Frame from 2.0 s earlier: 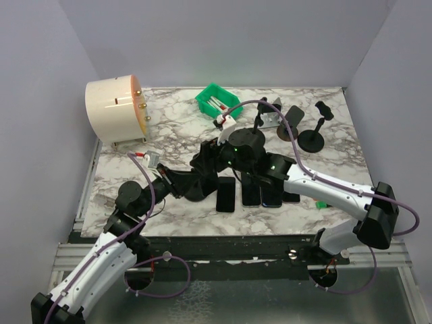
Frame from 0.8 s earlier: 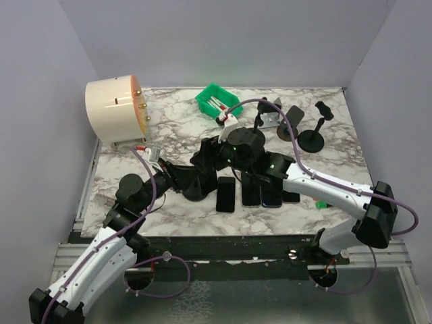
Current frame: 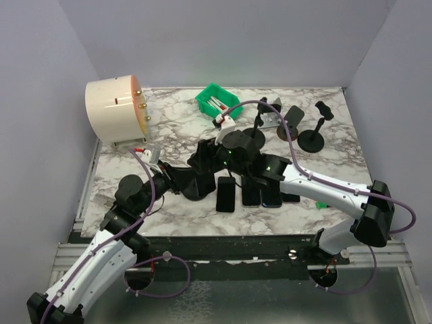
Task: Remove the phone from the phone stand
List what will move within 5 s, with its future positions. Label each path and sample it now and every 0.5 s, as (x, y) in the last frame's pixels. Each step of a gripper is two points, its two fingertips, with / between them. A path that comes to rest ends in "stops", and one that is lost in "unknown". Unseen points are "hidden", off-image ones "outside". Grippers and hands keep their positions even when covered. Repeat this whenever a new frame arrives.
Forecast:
black smartphone: (204, 172) (203, 175) (204, 175) (205, 176) (205, 178) (207, 181) (211, 169) (207, 163) (205, 157) (202, 156) (201, 156)
black phone stand with round base: (198, 177) (197, 178) (198, 179) (198, 179) (198, 180) (198, 183) (202, 175) (202, 171) (203, 165) stops
robot's left gripper: (192, 168)/(196, 169) (191, 169)/(194, 170) (191, 172)/(193, 173) (192, 172)/(193, 172) (194, 172)/(195, 173) (192, 173)/(192, 173) (179, 164)/(188, 166) (168, 164)/(180, 167) (163, 165)/(176, 167) (164, 166)/(177, 168) (173, 167)/(192, 167)
robot's right gripper: (192, 159)/(209, 153) (191, 160)/(208, 155) (193, 162)/(209, 158) (195, 162)/(209, 159) (196, 164)/(210, 159) (200, 168)/(210, 164) (201, 157)/(217, 150) (190, 158)/(206, 146) (186, 151)/(202, 137) (184, 148)/(202, 139) (187, 145)/(205, 141)

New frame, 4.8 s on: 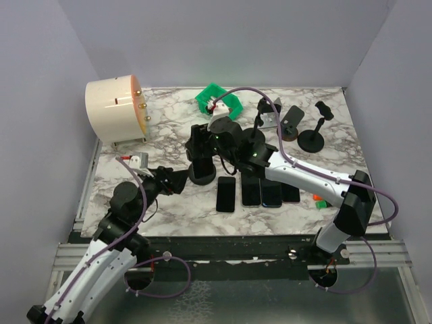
robot's left gripper: (172, 167)/(189, 169) (175, 162)/(194, 164) (185, 159)/(198, 161) (184, 153)/(194, 154) (190, 155)/(195, 156) (192, 158)/(193, 158) stops
robot's right gripper: (187, 146)/(205, 140) (187, 145)/(205, 141) (187, 145)/(205, 141) (187, 147)/(205, 142) (187, 147)/(205, 142) (193, 149)/(208, 145) (205, 148)/(205, 148) (195, 146)/(215, 137) (188, 154)/(209, 141) (183, 150)/(205, 137) (184, 150)/(207, 139)

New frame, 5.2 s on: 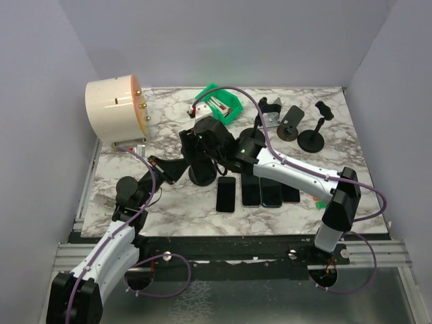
black smartphone: (199, 159) (201, 163) (202, 169) (205, 167) (208, 166) (206, 165) (205, 164) (202, 164) (194, 173) (184, 183) (179, 190)
robot's left gripper: (189, 159)/(190, 159) (190, 161)/(191, 162) (190, 162)/(190, 163) (189, 161)/(190, 161) (189, 158)/(192, 161) (194, 159)/(198, 166) (202, 164)/(207, 170) (203, 164)/(203, 164) (194, 172)/(195, 172) (183, 183)/(183, 183) (176, 190)/(177, 190)
robot's right gripper: (185, 149)/(202, 141) (188, 152)/(206, 145) (192, 153)/(206, 149) (195, 154)/(210, 150) (196, 153)/(210, 149) (194, 151)/(208, 147) (193, 150)/(207, 147) (193, 149)/(208, 147) (198, 149)/(215, 144) (237, 164)/(255, 156) (233, 168)/(252, 161)

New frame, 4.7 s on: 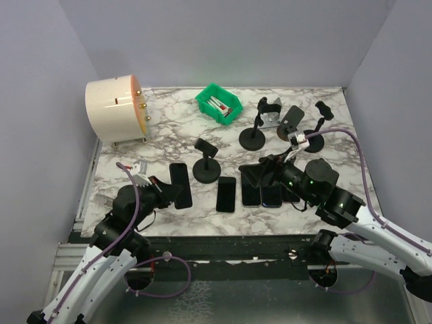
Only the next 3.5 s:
black smartphone: (180, 186) (179, 192) (178, 198) (181, 195) (185, 191) (188, 191) stops
black phone stand with round base: (207, 161) (207, 161) (207, 161) (208, 160) (209, 159) (218, 149) (223, 140) (223, 140)
robot's left gripper: (181, 186)/(181, 186) (175, 192)/(175, 191) (177, 199)/(177, 199) (180, 196)/(180, 196) (184, 191)/(184, 190) (183, 192)/(188, 188) (174, 185)/(189, 176) (166, 182)/(183, 170)
robot's right gripper: (240, 166)/(258, 158) (227, 168)/(246, 159) (207, 157)/(227, 146) (196, 151)/(216, 138) (204, 144)/(212, 139) (213, 134)/(222, 129) (219, 125)/(228, 120) (212, 127)/(235, 118)

